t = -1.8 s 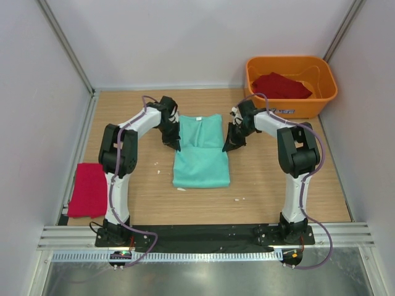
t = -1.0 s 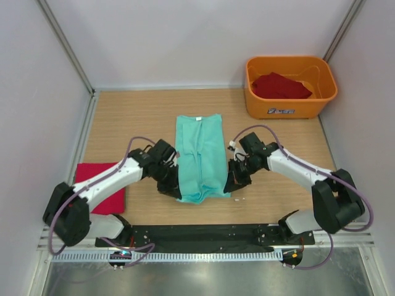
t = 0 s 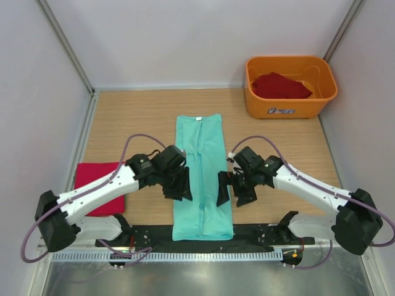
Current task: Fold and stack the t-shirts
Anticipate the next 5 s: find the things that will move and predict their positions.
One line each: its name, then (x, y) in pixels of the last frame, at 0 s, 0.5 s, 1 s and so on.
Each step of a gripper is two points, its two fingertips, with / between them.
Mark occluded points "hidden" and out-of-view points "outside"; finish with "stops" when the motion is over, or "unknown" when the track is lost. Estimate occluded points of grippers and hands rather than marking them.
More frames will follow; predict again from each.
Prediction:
teal t-shirt: (201, 180) (201, 180) (198, 164) (198, 162) (203, 158) stops
robot's left gripper: (183, 199)/(191, 198) (188, 179)/(189, 178) (193, 158)/(193, 158) (186, 168)/(189, 167) (194, 176)/(196, 175) (188, 170)/(193, 169) (190, 174)/(193, 173) (186, 182)/(190, 181) (179, 198)/(185, 195) (179, 211)/(184, 207) (182, 215)/(189, 208)
robot's right gripper: (218, 204)/(236, 205) (209, 177)/(210, 177) (198, 157)/(199, 157) (202, 155)/(219, 154) (207, 151)/(209, 151) (213, 150)/(232, 149) (220, 181)/(220, 181) (215, 189)/(215, 189) (218, 174)/(237, 172) (235, 198)/(240, 199) (234, 204)/(241, 207)

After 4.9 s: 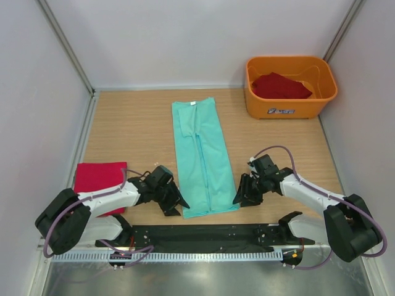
teal t-shirt: (202, 158) (202, 158) (202, 158) (202, 158) (202, 157) (198, 136) (197, 125) (197, 124) (198, 124) (198, 125) (198, 129)
robot's left gripper: (181, 213)/(188, 207) (184, 219)/(192, 212) (180, 218)/(187, 211) (186, 215)/(190, 212) (185, 212)/(185, 211) (182, 153)/(182, 153) (179, 124)/(179, 124) (182, 124)/(183, 124) (170, 121)/(179, 115) (189, 139)/(190, 139) (183, 156)/(184, 155)
robot's right gripper: (234, 202)/(241, 205) (232, 203)/(239, 207) (232, 203)/(239, 206) (230, 204)/(236, 206) (234, 208)/(234, 208) (218, 153)/(218, 153) (213, 121)/(213, 121) (215, 124)/(215, 124) (219, 122)/(227, 125) (201, 140)/(201, 140) (212, 158)/(212, 158)

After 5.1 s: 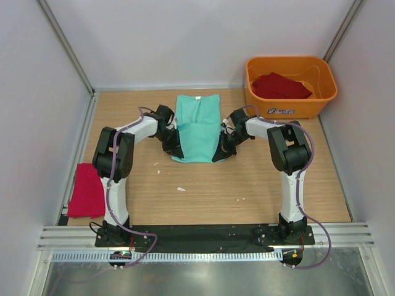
teal t-shirt: (198, 129) (198, 130) (198, 131) (198, 131) (199, 129) (200, 128) (205, 126) stops
robot's left gripper: (182, 157)/(183, 156) (181, 153)/(183, 152) (174, 172)/(177, 171) (182, 143)/(185, 141) (185, 133)/(187, 132) (183, 128)/(185, 127) (179, 125)/(185, 121) (176, 140)/(185, 135) (173, 163)/(183, 154) (177, 161)/(183, 152) (182, 158)/(184, 153)
robot's right gripper: (213, 161)/(213, 161) (213, 155)/(213, 155) (223, 171)/(223, 171) (211, 138)/(212, 139) (209, 131)/(210, 132) (213, 125)/(214, 126) (222, 121)/(225, 122) (222, 136)/(234, 139) (231, 153)/(239, 162) (231, 150)/(236, 157) (232, 153)/(236, 160)

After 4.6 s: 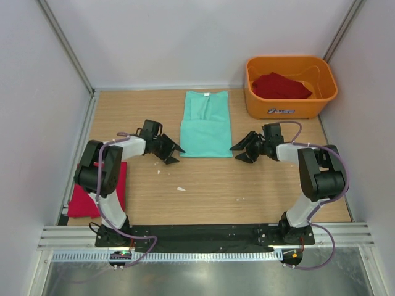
teal t-shirt: (206, 126) (206, 126) (206, 126) (207, 126) (203, 139) (200, 166) (199, 177) (199, 168) (198, 145) (199, 138) (195, 164)
robot's left gripper: (178, 160)/(183, 152) (182, 157)/(184, 153) (183, 154)/(183, 154) (183, 154)/(183, 154) (179, 168)/(179, 168) (172, 198)/(172, 198) (169, 213)/(169, 213) (177, 170)/(177, 170) (184, 128)/(184, 128) (179, 141)/(179, 141) (166, 178)/(166, 178)
robot's right gripper: (231, 149)/(236, 157) (231, 152)/(236, 160) (229, 151)/(232, 157) (230, 155)/(230, 155) (229, 167)/(229, 167) (232, 200)/(232, 200) (231, 215)/(231, 215) (225, 186)/(225, 186) (221, 148)/(221, 148) (221, 148)/(221, 148) (223, 191)/(223, 191)

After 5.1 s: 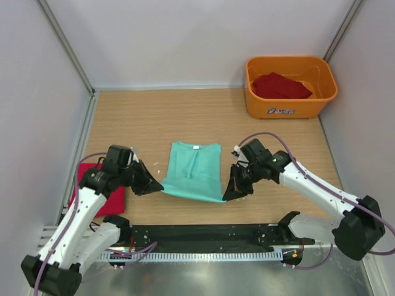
teal t-shirt: (194, 171) (190, 185) (185, 174) (187, 169) (189, 165) (192, 164) (198, 171) (212, 184) stops
robot's left gripper: (163, 187)/(163, 187) (157, 191)/(157, 191) (170, 143)/(170, 143) (181, 131)/(181, 130) (173, 133)/(182, 129) (161, 137)/(171, 134) (172, 170)/(180, 167) (169, 170)/(180, 164) (179, 175)/(191, 171) (183, 183)/(194, 180) (187, 184)/(193, 182)
robot's right gripper: (224, 200)/(224, 200) (218, 208)/(218, 208) (215, 168)/(215, 168) (220, 157)/(220, 158) (223, 161)/(229, 165) (223, 158)/(233, 161) (229, 182)/(233, 183) (231, 188)/(243, 192) (231, 193)/(242, 197) (231, 194)/(241, 198) (231, 197)/(238, 200)

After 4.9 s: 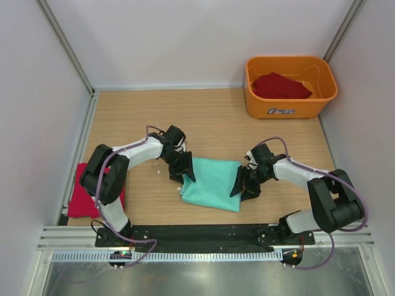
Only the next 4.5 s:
robot's left gripper: (185, 183)/(195, 180) (186, 189)/(186, 189) (177, 188)/(189, 182) (177, 190)/(190, 186) (185, 197)/(190, 196) (178, 194)/(191, 192) (186, 197)/(191, 196) (189, 198)/(189, 198) (182, 189)/(189, 187) (192, 187)/(192, 187)
robot's right gripper: (231, 195)/(239, 199) (235, 201)/(235, 201) (235, 200)/(237, 201) (234, 194)/(241, 197) (233, 190)/(241, 193) (234, 190)/(241, 193) (234, 191)/(242, 194) (234, 192)/(242, 195) (236, 184)/(244, 187) (230, 188)/(230, 188)

